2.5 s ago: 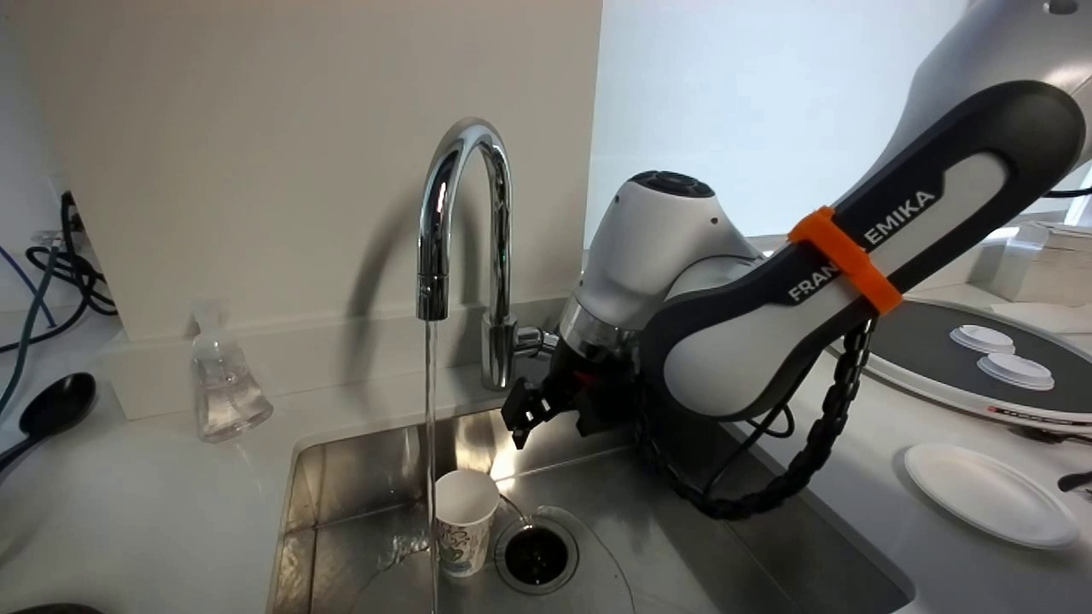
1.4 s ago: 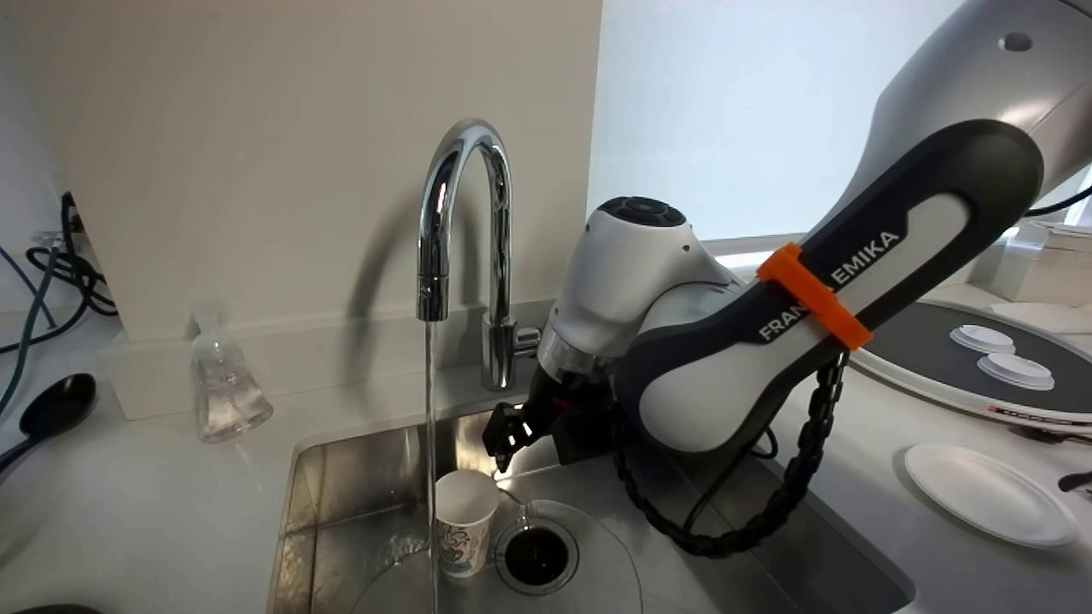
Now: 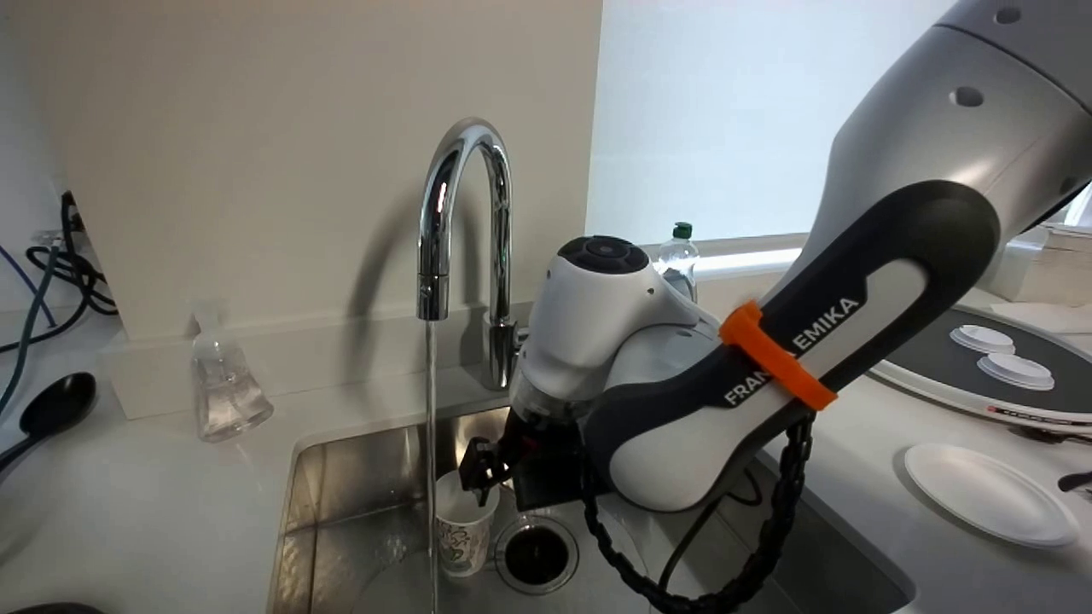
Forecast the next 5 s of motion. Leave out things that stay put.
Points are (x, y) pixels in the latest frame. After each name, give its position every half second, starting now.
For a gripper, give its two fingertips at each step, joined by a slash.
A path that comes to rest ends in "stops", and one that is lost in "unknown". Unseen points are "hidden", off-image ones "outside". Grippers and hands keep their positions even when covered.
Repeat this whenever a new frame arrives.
patterned paper cup: (464, 522) (464, 522) (465, 521) (467, 520) (467, 520) (465, 520) (462, 520) (455, 520) (449, 522) (446, 527) (444, 533)
gripper: (548, 485)/(483, 498) (547, 490)/(489, 497) (539, 490)/(490, 493) (517, 493)/(505, 494) (506, 492)/(499, 492) (500, 496)/(497, 496) (494, 495)/(492, 495) (486, 493)/(484, 493) (485, 493)/(483, 493) (479, 500)/(477, 501) (478, 502)/(476, 503)

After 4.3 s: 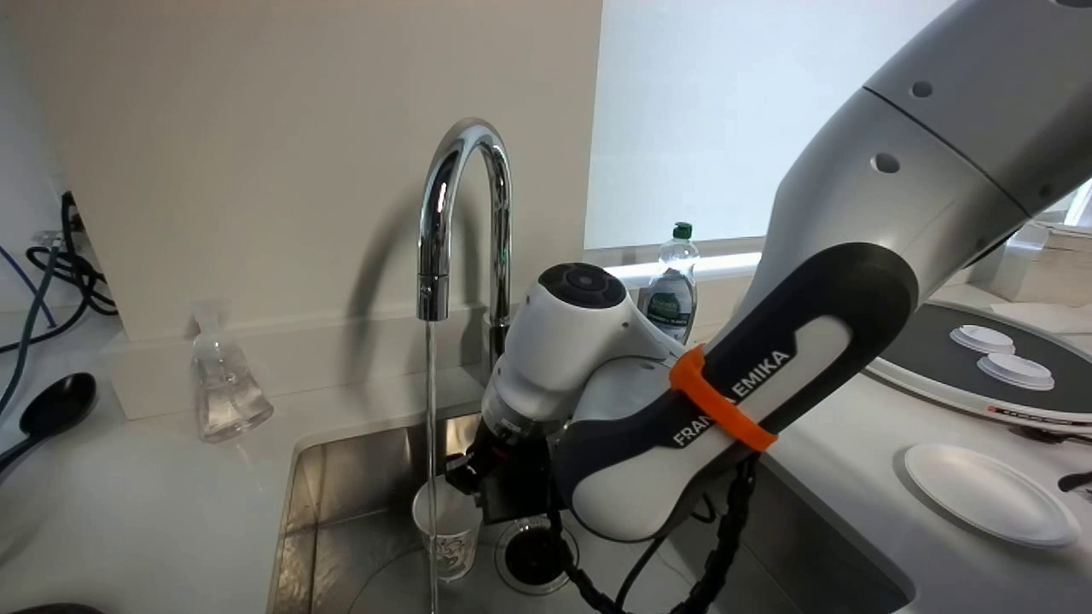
gripper: (482, 498)/(479, 498) (478, 502)/(476, 502) (477, 502)/(475, 503) (476, 503)/(474, 504) (475, 504)/(473, 505) (487, 497)/(464, 506) (516, 465)/(461, 481) (509, 473)/(460, 488) (489, 493)/(475, 498) (481, 497)/(480, 498) (478, 499)/(476, 500)

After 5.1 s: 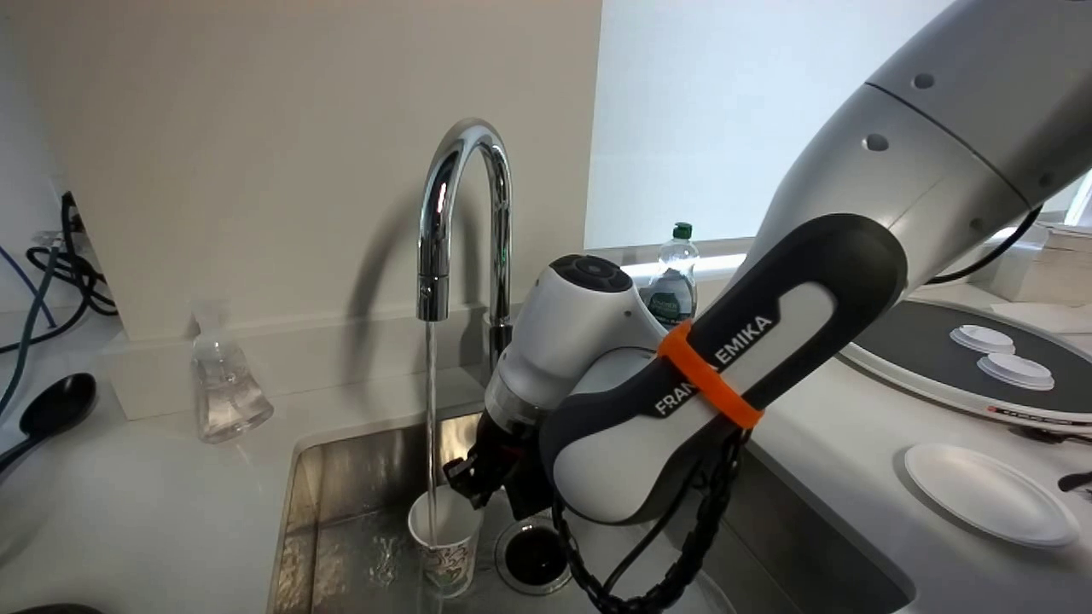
gripper: (477, 500)/(476, 500) (477, 500)/(474, 501) (501, 465)/(464, 477) (557, 404)/(504, 412) (597, 353)/(544, 354) (602, 343)/(548, 335) (593, 331)/(541, 316) (587, 325)/(536, 306) (575, 320)/(528, 297) (567, 314)/(522, 287) (564, 318)/(520, 287)

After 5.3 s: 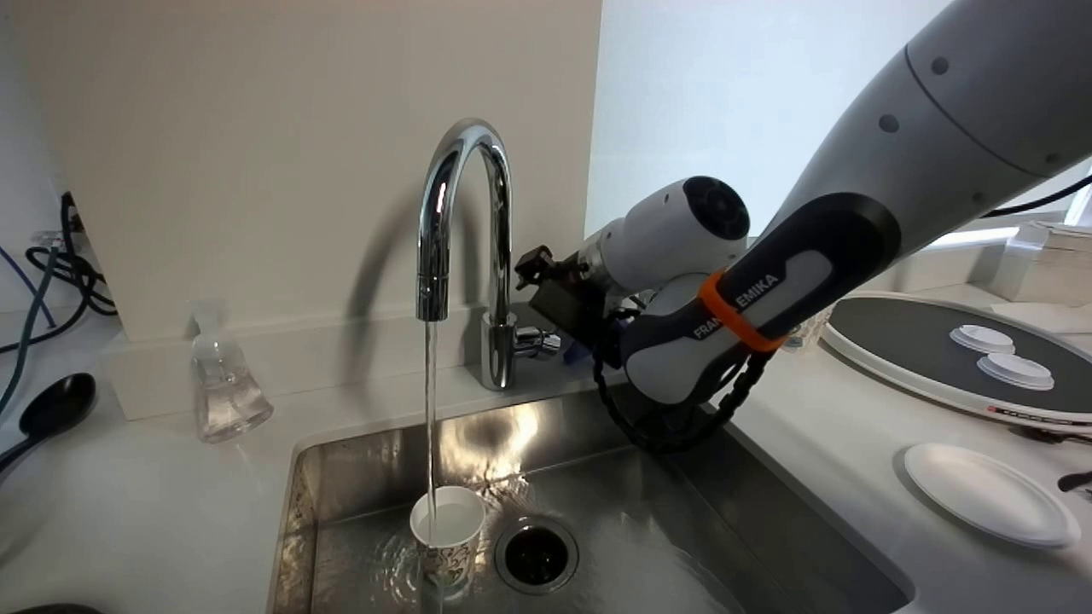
gripper: (563, 319)/(521, 288) (561, 316)/(518, 284) (552, 299)/(512, 264) (552, 296)/(512, 262) (559, 277)/(516, 247) (588, 263)/(540, 243) (615, 277)/(560, 268) (651, 281)/(593, 284) (681, 287)/(621, 293) (689, 307)/(623, 308) (702, 330)/(633, 328)

